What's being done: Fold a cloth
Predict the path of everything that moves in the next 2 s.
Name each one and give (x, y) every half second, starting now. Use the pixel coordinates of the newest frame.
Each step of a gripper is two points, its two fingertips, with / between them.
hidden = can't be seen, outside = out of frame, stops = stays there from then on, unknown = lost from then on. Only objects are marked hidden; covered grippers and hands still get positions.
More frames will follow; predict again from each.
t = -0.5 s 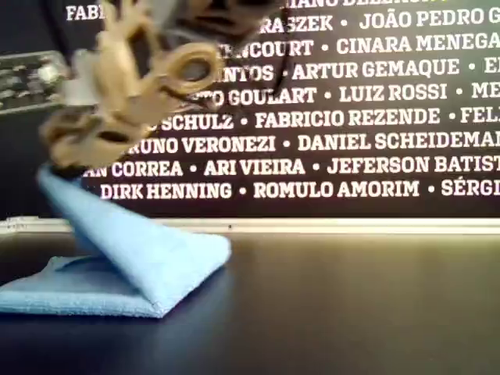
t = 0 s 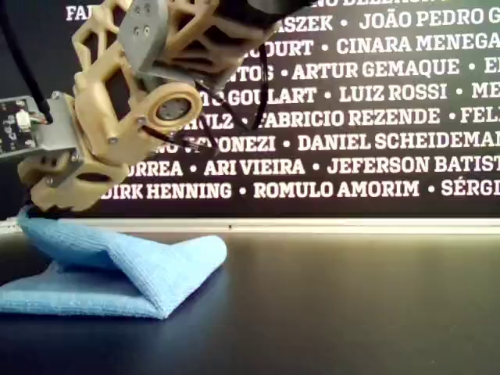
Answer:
robot gripper: (27, 206)/(34, 215) (21, 195)/(32, 220) (269, 170)/(276, 179) (428, 126)/(432, 134) (480, 138)/(486, 146)

